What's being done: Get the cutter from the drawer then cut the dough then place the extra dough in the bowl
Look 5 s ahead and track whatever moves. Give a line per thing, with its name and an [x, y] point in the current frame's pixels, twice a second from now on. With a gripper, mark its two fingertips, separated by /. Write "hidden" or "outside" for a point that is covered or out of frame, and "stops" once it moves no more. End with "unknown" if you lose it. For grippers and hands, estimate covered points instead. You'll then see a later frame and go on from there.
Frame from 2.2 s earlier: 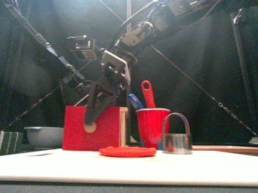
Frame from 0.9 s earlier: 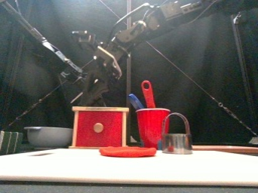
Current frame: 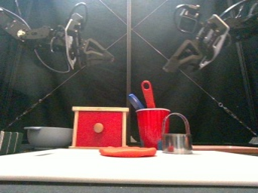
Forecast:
round metal dough cutter: [177, 138] [177, 138] [177, 138] [175, 136] [172, 133] [165, 127] [136, 110] [130, 123] [130, 129] stops
left gripper: [114, 58]/[112, 61] [118, 64]/[117, 71] [122, 70]/[121, 80] [124, 74]/[122, 85] [123, 75]/[121, 86] [121, 78]/[120, 89] [115, 84]/[114, 95] [112, 86]/[111, 97] [112, 86]/[111, 97] [112, 86]/[111, 97] [110, 83]/[109, 95]
right gripper: [164, 69]/[168, 71] [173, 93]/[173, 94] [182, 117]/[179, 116] [184, 126]/[179, 125] [180, 125]/[177, 123] [172, 120]/[170, 118] [146, 102]/[145, 100] [140, 114]/[138, 113] [139, 119]/[137, 118] [138, 117]/[135, 118] [141, 92]/[138, 99]

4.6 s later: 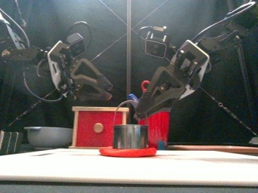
round metal dough cutter: [130, 131] [130, 131] [130, 131] [130, 131] [130, 131] [130, 131] [130, 131] [130, 132] [130, 133] [130, 135] [130, 136]
left gripper: [112, 86]/[111, 97] [109, 83]/[109, 94] [104, 93]/[106, 103] [115, 104]/[114, 111] [120, 105]/[118, 113] [122, 109]/[120, 118] [125, 117]/[123, 122] [125, 120]/[123, 124] [126, 121]/[124, 125] [125, 125]/[123, 128] [126, 127]/[123, 129]
right gripper: [137, 116]/[135, 118] [142, 85]/[139, 94] [154, 93]/[152, 102] [149, 104]/[148, 112] [145, 109]/[143, 117] [142, 115]/[141, 121] [141, 117]/[140, 122] [139, 120]/[139, 123] [139, 123]/[139, 126] [138, 126]/[139, 129] [137, 128]/[139, 130]

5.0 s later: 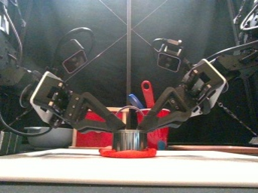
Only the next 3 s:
left gripper: [126, 127]/[123, 129] [126, 127]/[123, 130] [126, 126]/[124, 130] [126, 125]/[124, 130] [124, 127]/[122, 131] [118, 135]/[119, 136] [113, 141]/[116, 139]
right gripper: [137, 128]/[139, 130] [137, 129]/[139, 131] [138, 128]/[138, 131] [138, 127]/[138, 130] [137, 125]/[136, 128] [133, 121]/[132, 125] [130, 118]/[129, 122]

